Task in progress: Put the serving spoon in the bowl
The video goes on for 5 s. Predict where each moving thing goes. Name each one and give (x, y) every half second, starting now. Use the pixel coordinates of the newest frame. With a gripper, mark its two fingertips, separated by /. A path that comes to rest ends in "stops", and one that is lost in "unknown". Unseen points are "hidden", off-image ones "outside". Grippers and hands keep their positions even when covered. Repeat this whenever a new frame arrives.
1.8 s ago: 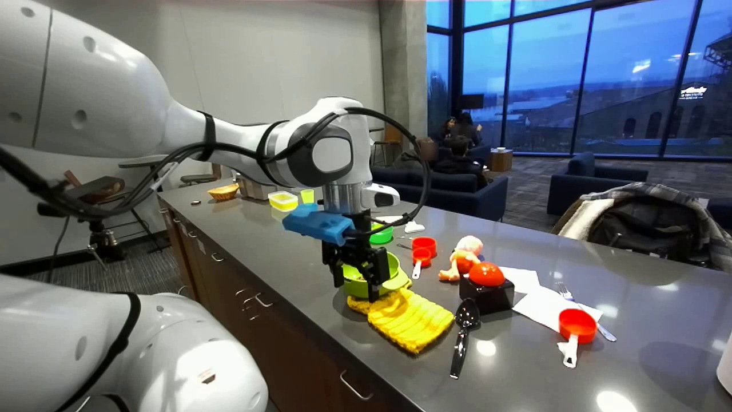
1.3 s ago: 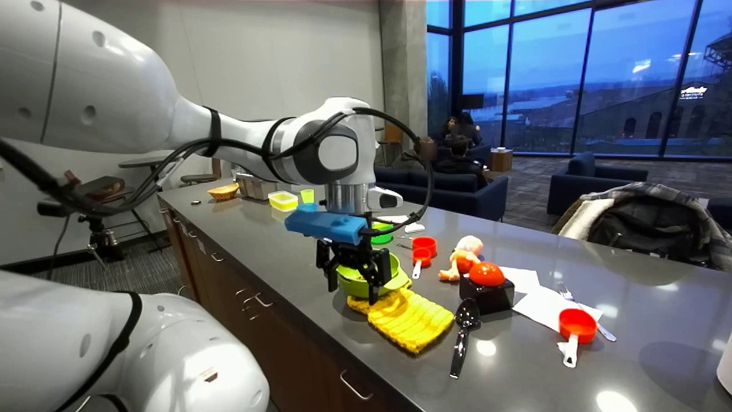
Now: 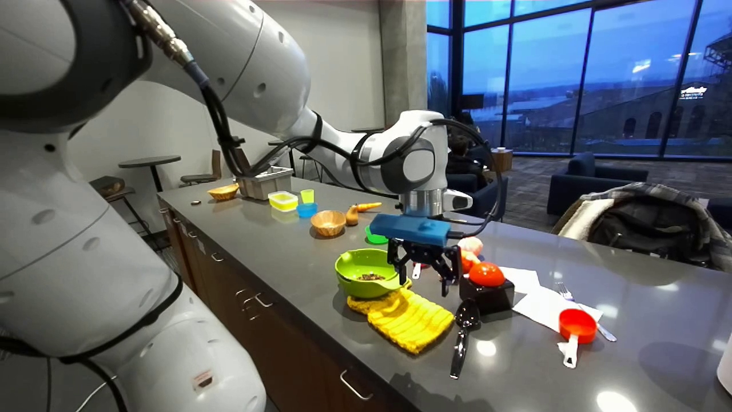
gripper: (444, 294)/(405, 284) (445, 301)/(405, 291) (458, 328)/(416, 315) (464, 340)/(425, 324) (464, 343)/(426, 327) (470, 340)/(432, 324) (481, 342)/(442, 326) (483, 360)/(445, 339) (483, 359)/(446, 337) (484, 360)/(448, 338) (490, 362)/(453, 341)

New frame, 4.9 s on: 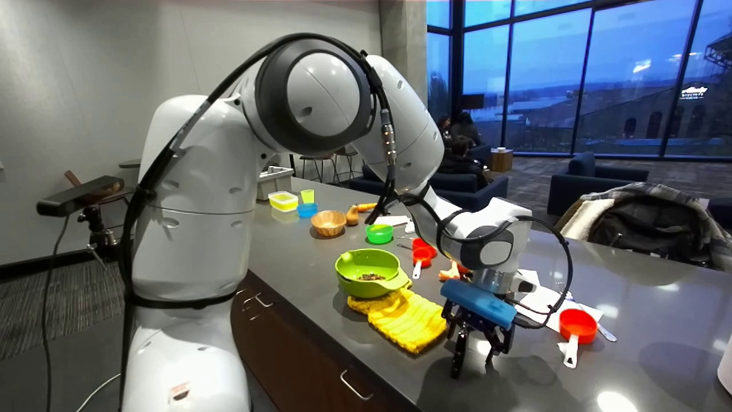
black serving spoon: (463, 333) (470, 337) (477, 341) (483, 341) (486, 335) (477, 304) (457, 268) (419, 240) (390, 231) (372, 232) (370, 245)
gripper: (487, 361)/(451, 339) (490, 362)/(460, 347) (488, 362)/(472, 353) (484, 361)/(482, 360) (487, 353)/(485, 352) (477, 323)/(475, 322) (458, 284)/(456, 283) (419, 260)/(417, 259) (386, 253)/(384, 253) (364, 252)/(363, 251) (364, 263)/(362, 262)

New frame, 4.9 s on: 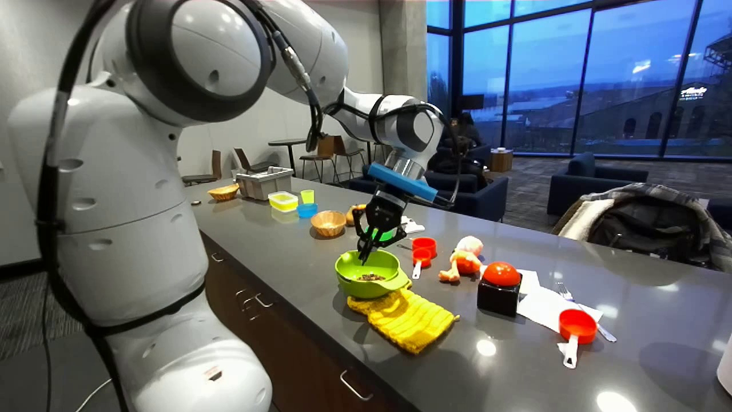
black serving spoon: (369, 243) (374, 257) (380, 263) (385, 265) (386, 266) (383, 266) (378, 268) (381, 273) stops
gripper: (363, 261)/(362, 260) (367, 273)/(365, 272) (371, 279)/(369, 278) (380, 282)/(378, 282) (384, 281)/(382, 281) (382, 273)/(380, 273) (379, 268)/(376, 268) (391, 264)/(370, 264) (408, 256)/(376, 254) (441, 242)/(408, 236) (484, 234)/(449, 226)

